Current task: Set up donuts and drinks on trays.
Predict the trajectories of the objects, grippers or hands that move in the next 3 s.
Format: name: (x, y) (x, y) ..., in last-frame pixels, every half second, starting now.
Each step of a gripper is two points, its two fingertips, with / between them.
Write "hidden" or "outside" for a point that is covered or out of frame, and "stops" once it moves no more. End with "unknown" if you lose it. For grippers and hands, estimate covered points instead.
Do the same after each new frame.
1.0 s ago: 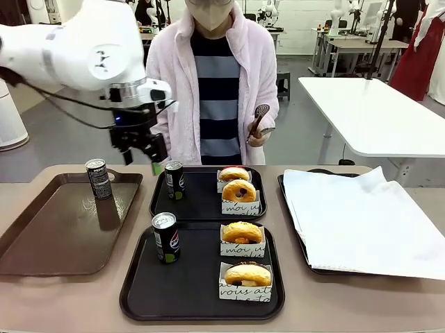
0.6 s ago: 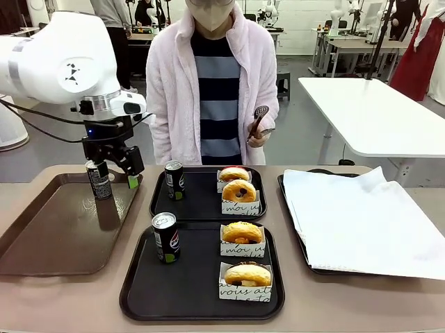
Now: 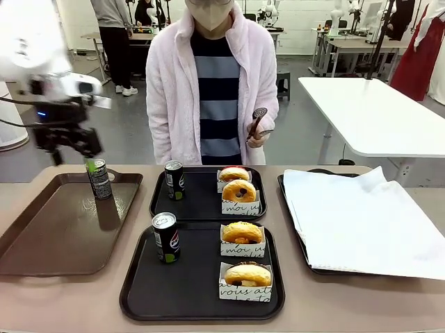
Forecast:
robot's left gripper: (86, 170)/(55, 165) (59, 164)/(25, 161) (54, 155)/(25, 161) outside outside outside outside

